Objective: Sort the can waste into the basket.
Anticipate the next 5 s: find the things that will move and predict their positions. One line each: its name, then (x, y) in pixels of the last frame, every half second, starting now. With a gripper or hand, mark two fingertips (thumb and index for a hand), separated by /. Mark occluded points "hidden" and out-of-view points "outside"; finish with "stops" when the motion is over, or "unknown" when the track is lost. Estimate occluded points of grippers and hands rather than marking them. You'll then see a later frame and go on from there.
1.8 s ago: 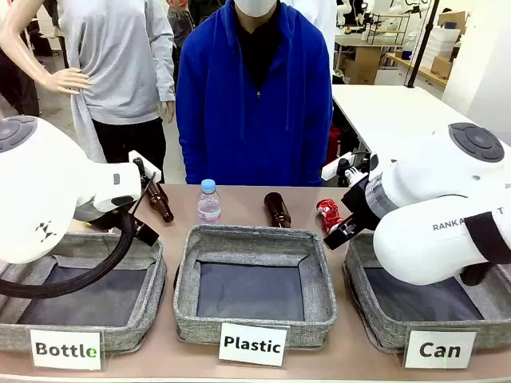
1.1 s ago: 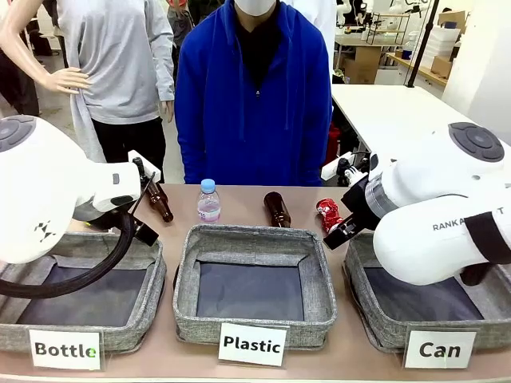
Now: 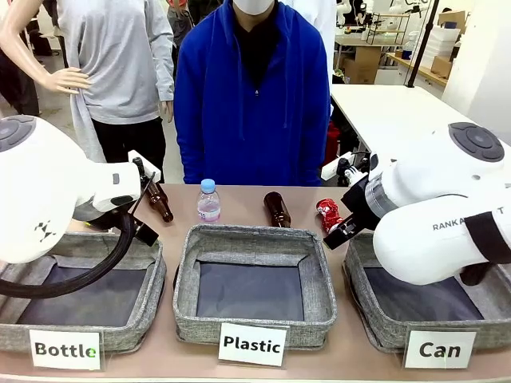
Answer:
small water bottle with blue cap: (208, 204) (208, 204) (208, 204) (208, 204) (208, 204) (208, 204) (208, 202) (207, 200) (211, 224) (219, 265) (220, 281)
hand on the left: outside outside outside outside outside (204, 182)/(197, 188) (211, 191)/(198, 197) (218, 201)/(198, 206) (226, 225)/(200, 237) (234, 260)/(201, 283) outside
robot's left gripper: (155, 243)/(126, 224) (169, 217)/(144, 212) outside outside stops
robot's right gripper: (352, 224)/(325, 244) (361, 192)/(335, 185) (507, 160)/outside outside outside (504, 183)/(482, 153) (400, 187)/(361, 184) (414, 183)/(374, 178) (375, 190)/(339, 190) (359, 205)/(327, 204) (352, 221)/(321, 221)

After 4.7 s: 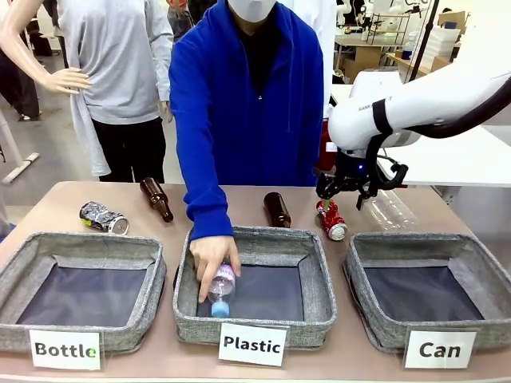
crushed red can: (331, 219) (332, 219) (333, 219) (335, 212) (337, 194) (382, 180) (401, 192) (421, 205) (441, 218) (449, 226) (425, 286)
large clear plastic bottle: (389, 209) (389, 209) (389, 209) (389, 209) (389, 209) (389, 209) (388, 209) (387, 209) (387, 208) (355, 196) (273, 220)
hand on the right: outside outside outside outside outside outside outside outside (362, 200)/(397, 200) (334, 188)/(369, 185) (279, 194)/(296, 200)
robot's right gripper: (359, 209)/(327, 209) (351, 222)/(319, 222) (336, 224)/(331, 224) (340, 224)/(325, 224) (339, 204)/(325, 205) (383, 184)/(372, 190) (385, 185)/(375, 191) (388, 187)/(379, 192) (416, 213)/(418, 222) (438, 233)/(452, 242) (435, 227)/(457, 240)

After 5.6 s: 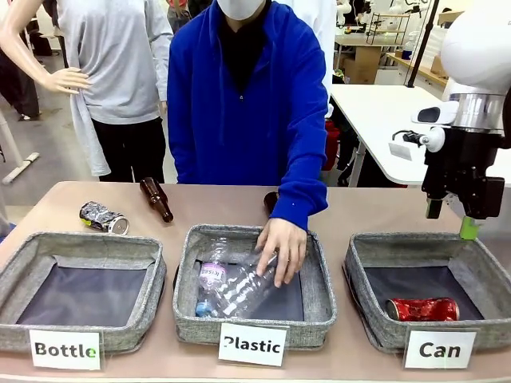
brown glass bottle: (157, 199) (157, 199) (157, 199) (157, 199) (157, 199) (157, 199) (157, 199) (157, 200) (154, 189) (130, 231) (121, 287)
hand on the left: outside outside outside outside outside outside (195, 169)/(184, 170) (173, 197)/(158, 207) (166, 190)/(149, 203) (147, 230)/(115, 248) (138, 277)/(104, 301)
hand on the right: (257, 249)/(259, 274) (270, 209)/(273, 224) (283, 170)/(286, 174) outside outside outside outside outside outside outside outside
robot's left gripper: outside outside outside outside outside outside outside (48, 150)/(21, 168) (65, 164)/(36, 178) outside outside
robot's right gripper: (435, 219)/(464, 238) (484, 218)/outside outside outside stops

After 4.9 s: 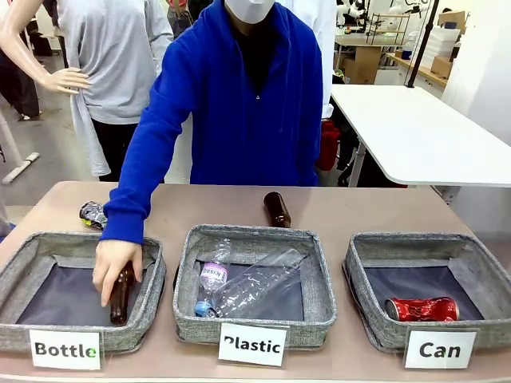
brown glass bottle: (278, 212) (278, 212) (278, 212) (278, 212) (278, 212) (279, 213) (274, 209) (247, 188) (208, 184) (120, 245) (85, 280)
hand on the left: (140, 280)/(104, 305) (131, 265)/(105, 286) (154, 227)/(137, 242) (178, 189)/(169, 199) (206, 163)/(203, 170) (255, 186)/(250, 199) (288, 199)/(282, 218) (258, 177)/(254, 194) (217, 171)/(212, 188) (134, 235)/(110, 252) (100, 270)/(73, 292)
robot's left gripper: outside outside outside (71, 186)/(44, 181) (110, 196)/(83, 186) (108, 194)/(81, 184) (101, 198)/(82, 178) (84, 224)/(89, 194) (80, 214)/(92, 187) outside outside

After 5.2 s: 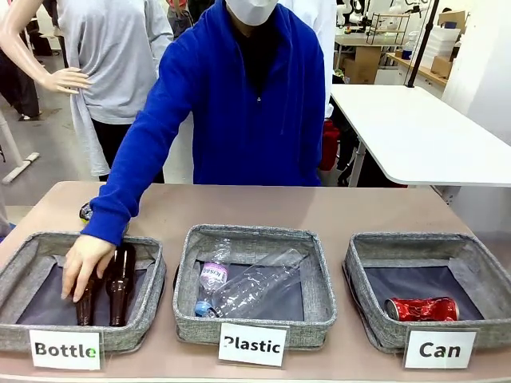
crushed black and silver can: (104, 219) (104, 219) (104, 219) (104, 219) (104, 219) (104, 219) (105, 219) (105, 219) (105, 209) (93, 195) (37, 166)
hand on the left: (100, 276)/(76, 301) (185, 206)/(175, 217) outside outside outside outside outside outside outside outside outside
robot's left gripper: outside outside (26, 203)/(25, 166) (74, 206)/(81, 173) (87, 208)/(102, 180) (97, 217)/(112, 192) (99, 228)/(115, 205) (105, 229)/(112, 217) (109, 222)/(111, 220) (102, 206)/(104, 201) (43, 183)/(41, 172)

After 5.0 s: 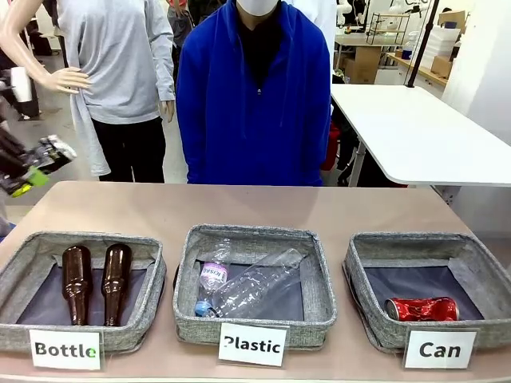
crushed black and silver can: (37, 166) (28, 186) (20, 206) (129, 195) (316, 184) (420, 255) (439, 270) (444, 265) (435, 271) (418, 288) (420, 290)
robot's left gripper: (43, 183)/(41, 172) (24, 219)/(21, 204) (28, 224)/(26, 209) (139, 213)/(140, 200) (335, 187)/(322, 179) (454, 289)/(435, 272) (453, 281)/(442, 263) (458, 283)/(453, 266) (455, 281)/(448, 254) (446, 257)/(436, 221) (341, 172)/(329, 152)

